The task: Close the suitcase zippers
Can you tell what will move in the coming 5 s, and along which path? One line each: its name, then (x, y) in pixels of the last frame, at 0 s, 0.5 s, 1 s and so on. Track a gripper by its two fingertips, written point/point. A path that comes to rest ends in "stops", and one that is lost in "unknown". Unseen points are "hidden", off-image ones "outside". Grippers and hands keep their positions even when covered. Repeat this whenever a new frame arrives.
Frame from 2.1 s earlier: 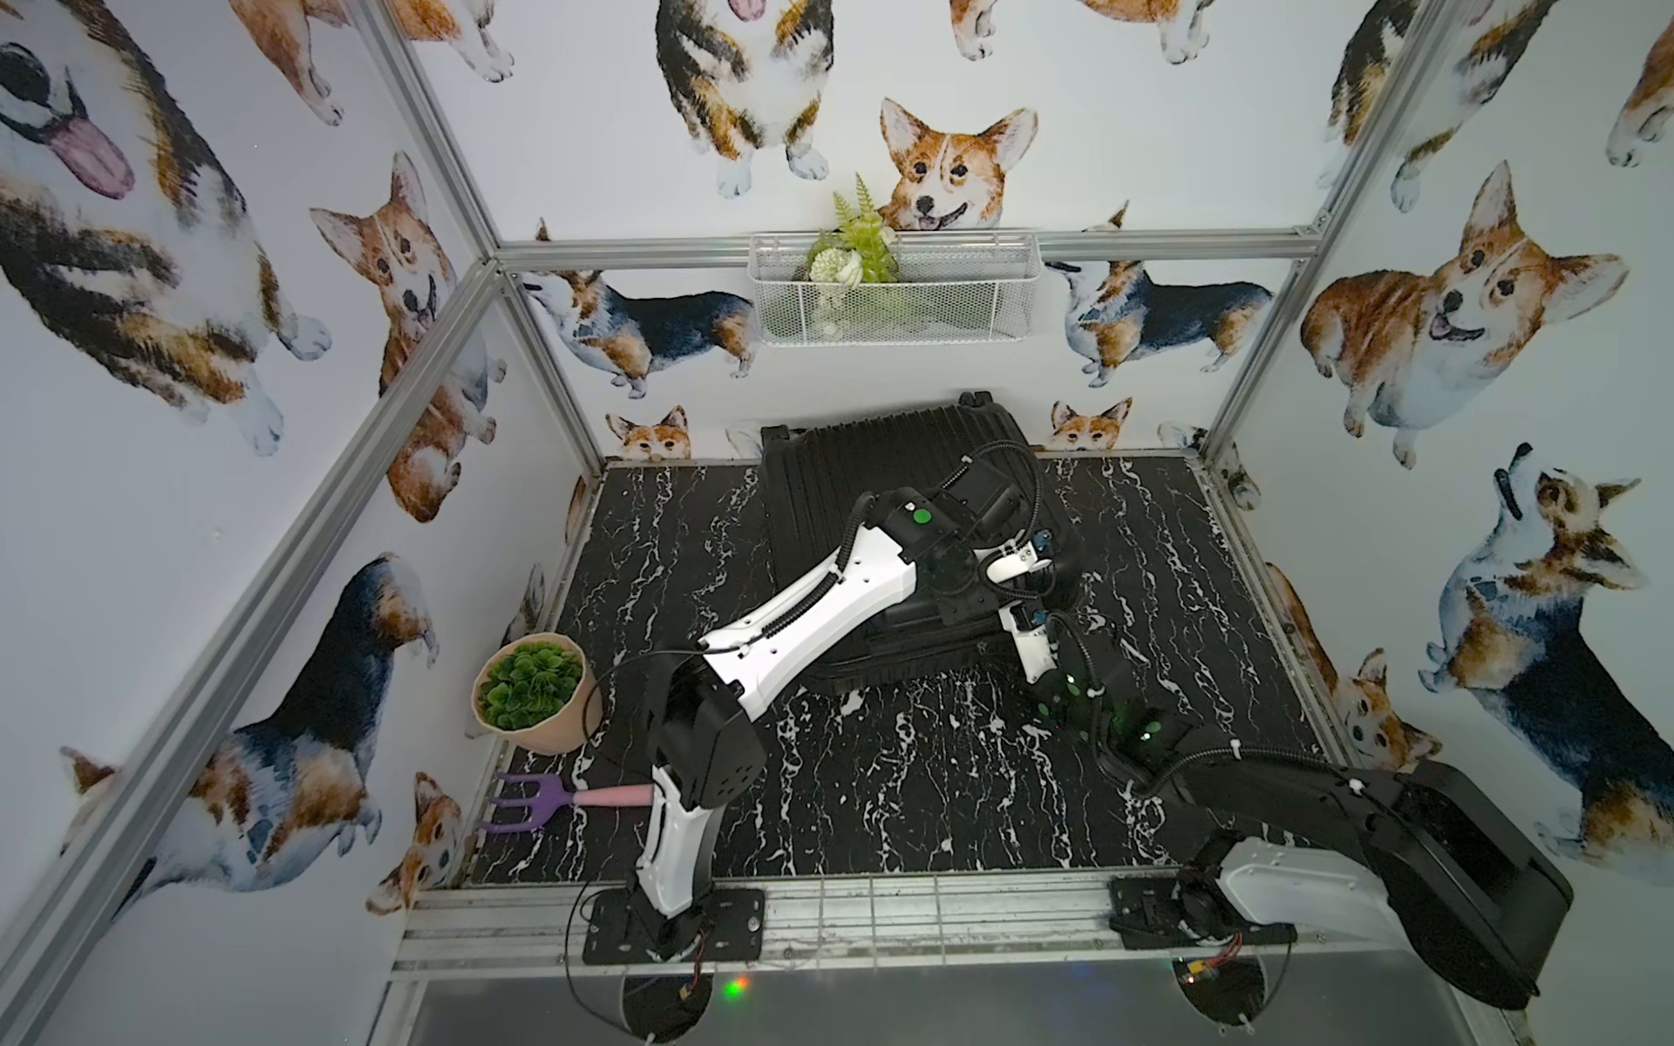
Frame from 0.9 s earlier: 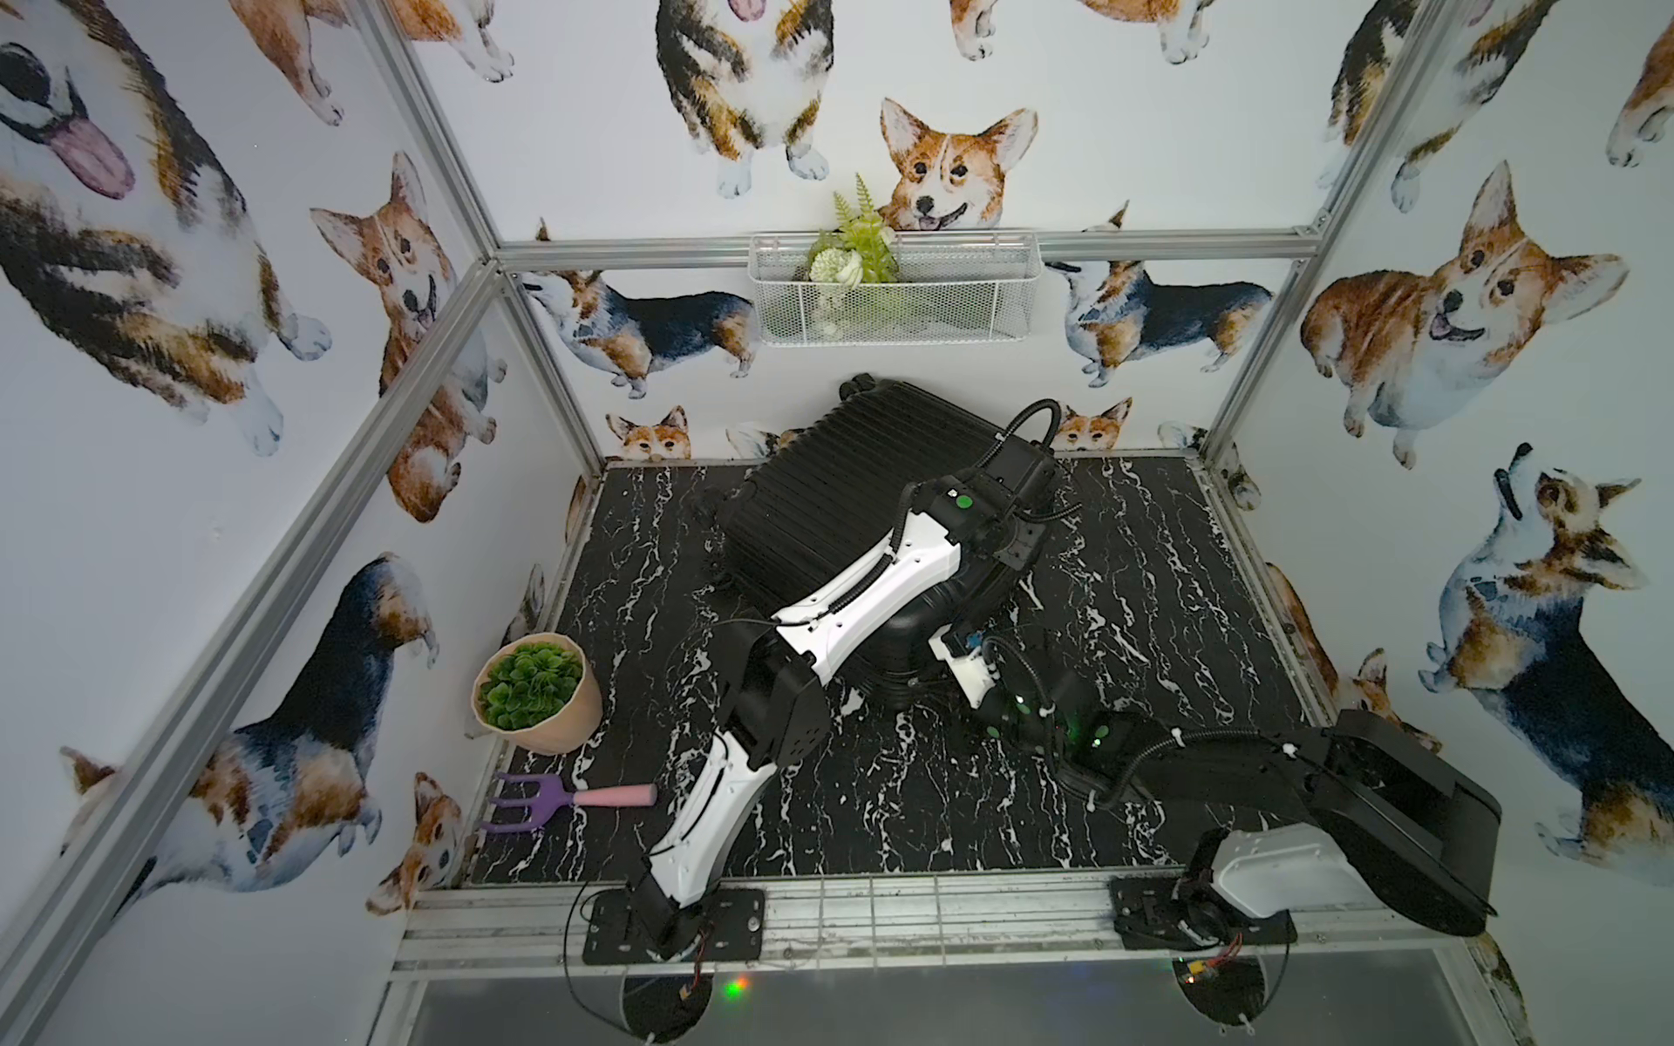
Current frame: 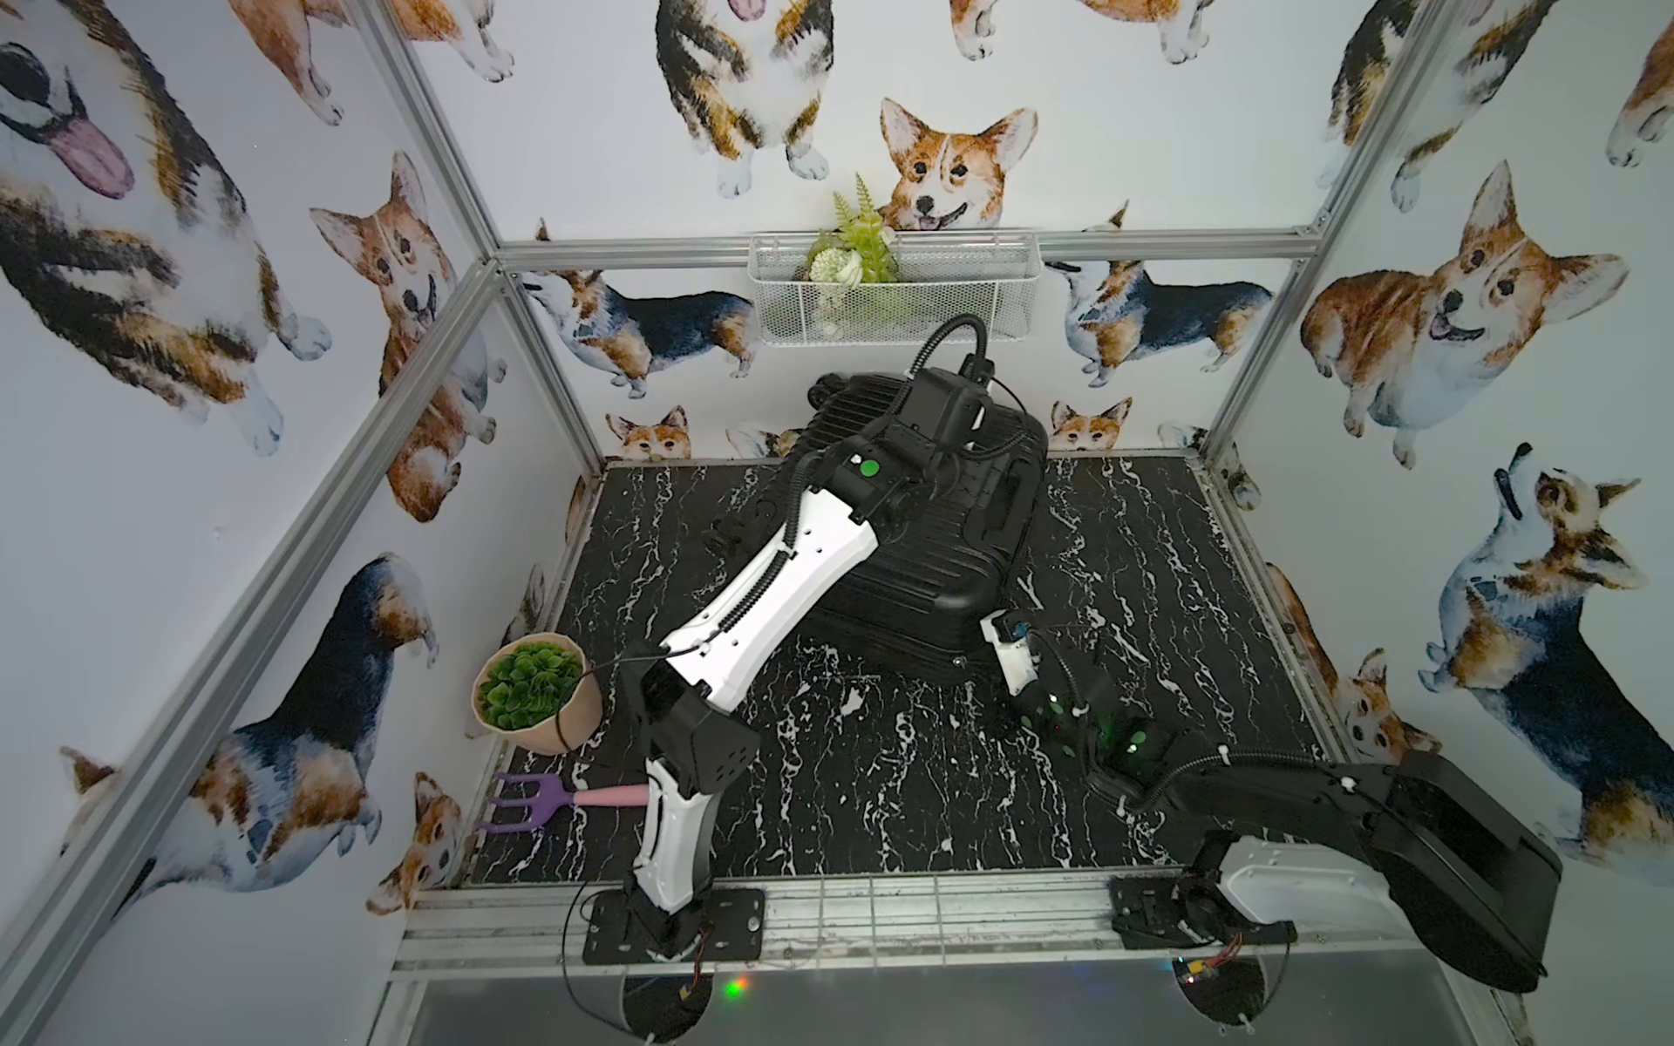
black hard-shell suitcase: (902, 520) (910, 515) (915, 515) (917, 515) (928, 515) (943, 518) (944, 518) (944, 518) (944, 518) (935, 522) (916, 530)
left gripper: (986, 465)/(973, 489) (808, 520)/(798, 541) (774, 523)/(768, 539) (795, 543)/(787, 558) (809, 551)/(799, 566) (818, 562)/(808, 577) (794, 565)/(779, 583) (807, 592)/(789, 605) (829, 602)/(812, 613) (838, 616)/(823, 626) (855, 651)/(837, 663)
right gripper: (976, 667)/(970, 675) (1023, 643)/(1017, 651) stops

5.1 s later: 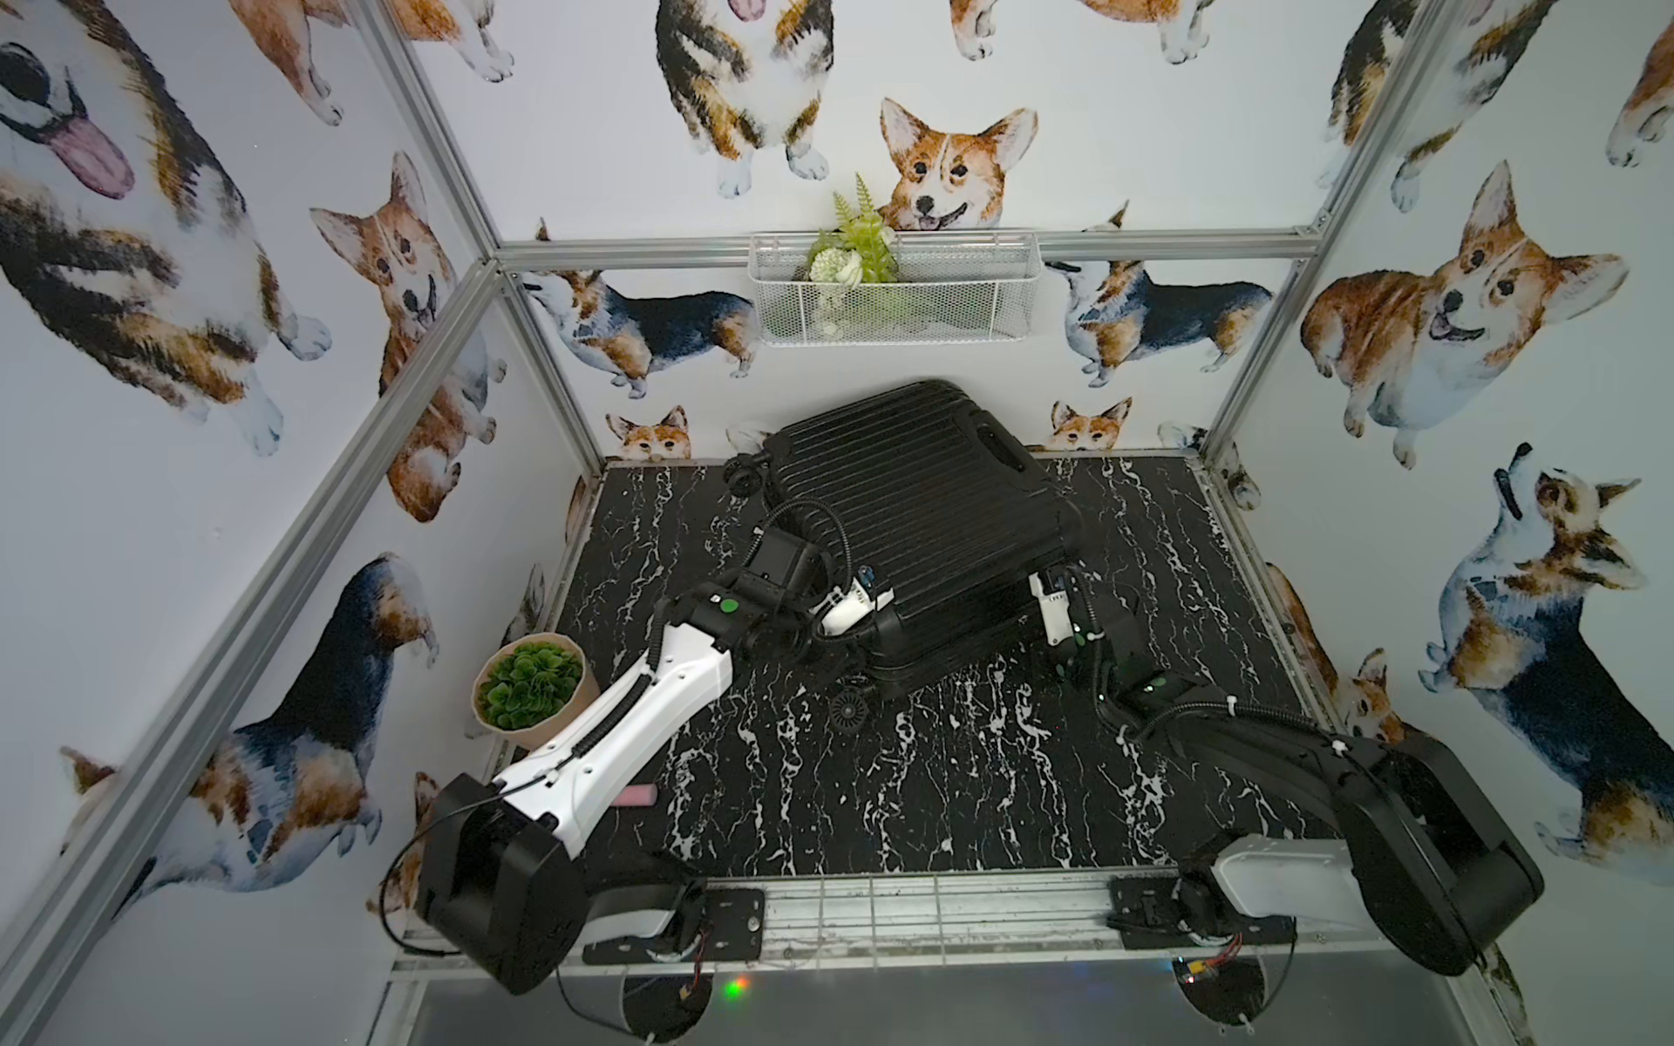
left gripper: (858, 656)/(840, 669) (880, 661)/(861, 675) (909, 661)/(890, 677) (930, 649)/(912, 665) (940, 631)/(924, 648) (903, 589)/(890, 611) (791, 516)/(786, 541) (759, 493)/(753, 517) (769, 504)/(762, 527) (771, 534)/(766, 555) (777, 575)/(774, 599)
right gripper: (1023, 633)/(1017, 641) (1002, 640)/(996, 648) (977, 648)/(972, 656) (956, 656)/(951, 664) (954, 650)/(949, 658) (985, 646)/(980, 654) (991, 646)/(986, 654) (991, 646)/(986, 654) (996, 646)/(991, 654) (1014, 643)/(1009, 652) (1029, 633)/(1027, 644)

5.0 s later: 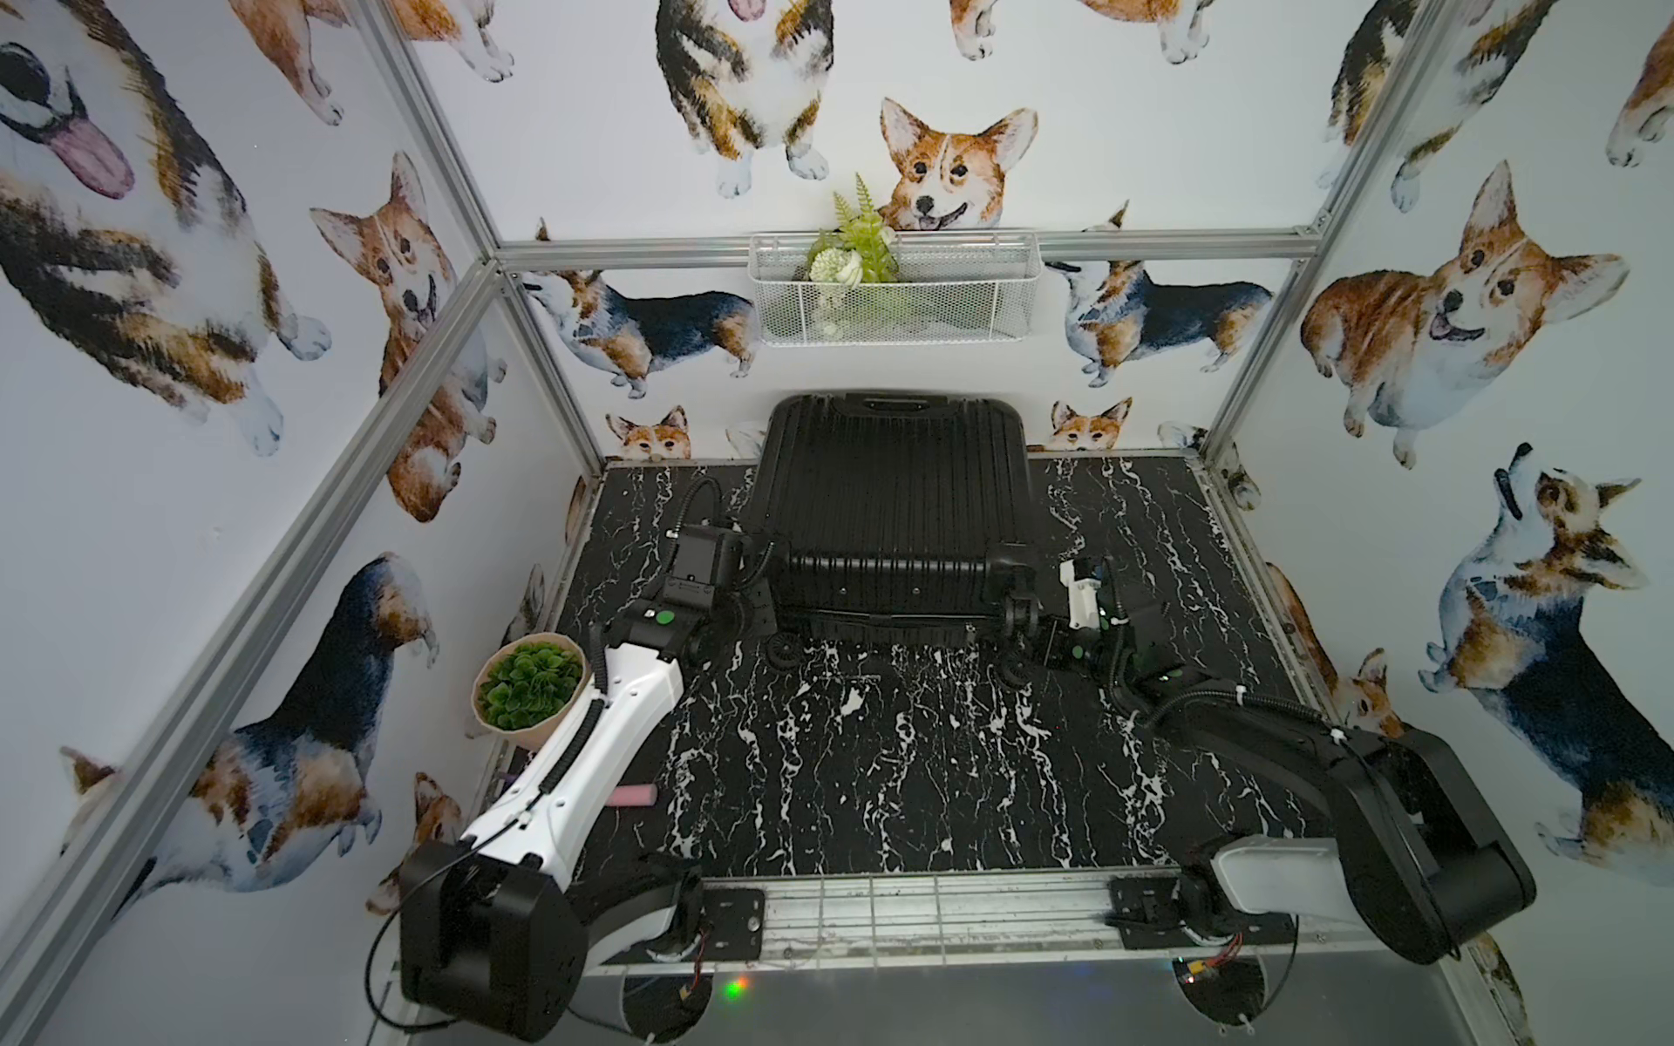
left gripper: (777, 578)/(774, 601) (780, 579)/(778, 602) (782, 585)/(783, 608) (786, 597)/(788, 621) (793, 607)/(796, 630) (795, 607)/(798, 630) (799, 603)/(801, 627) (806, 599)/(809, 622) (809, 597)/(812, 621) (795, 586)/(800, 609) (756, 558)/(769, 579)
right gripper: (1031, 633)/(1028, 643) (1016, 637)/(1013, 648) (1007, 633)/(1004, 644) (1006, 636)/(1003, 646) (994, 642)/(990, 650) (989, 638)/(983, 646) (990, 635)/(985, 643) (1003, 631)/(998, 638) (1015, 633)/(1010, 641) (1034, 635)/(1029, 643) (1075, 627)/(1068, 636)

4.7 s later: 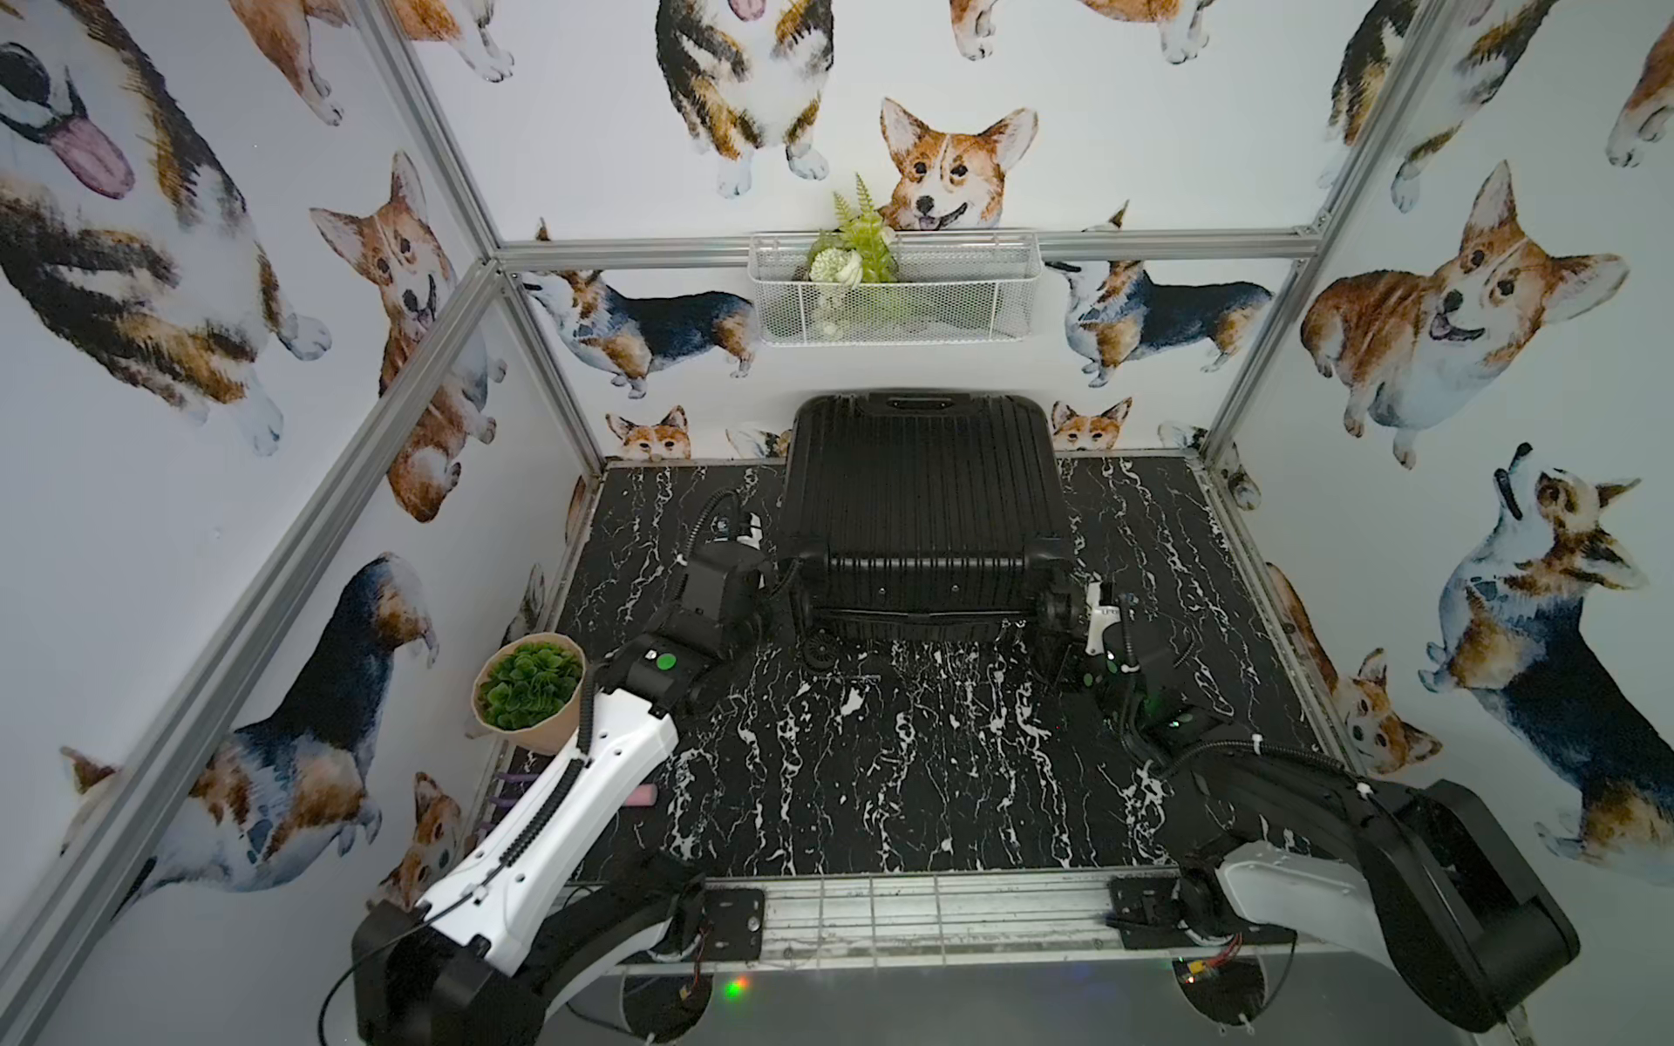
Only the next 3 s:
left gripper: (782, 578)/(790, 601) (739, 544)/(754, 564) (697, 533)/(714, 541) (682, 556)/(700, 561) (716, 601)/(727, 615) (745, 620)/(748, 640) (748, 615)/(751, 635)
right gripper: (1049, 635)/(1044, 643) (1092, 621)/(1085, 631) (1131, 613)/(1122, 623) (1147, 617)/(1137, 627) (1141, 621)/(1133, 635) (1128, 619)/(1123, 636) (1119, 615)/(1114, 633)

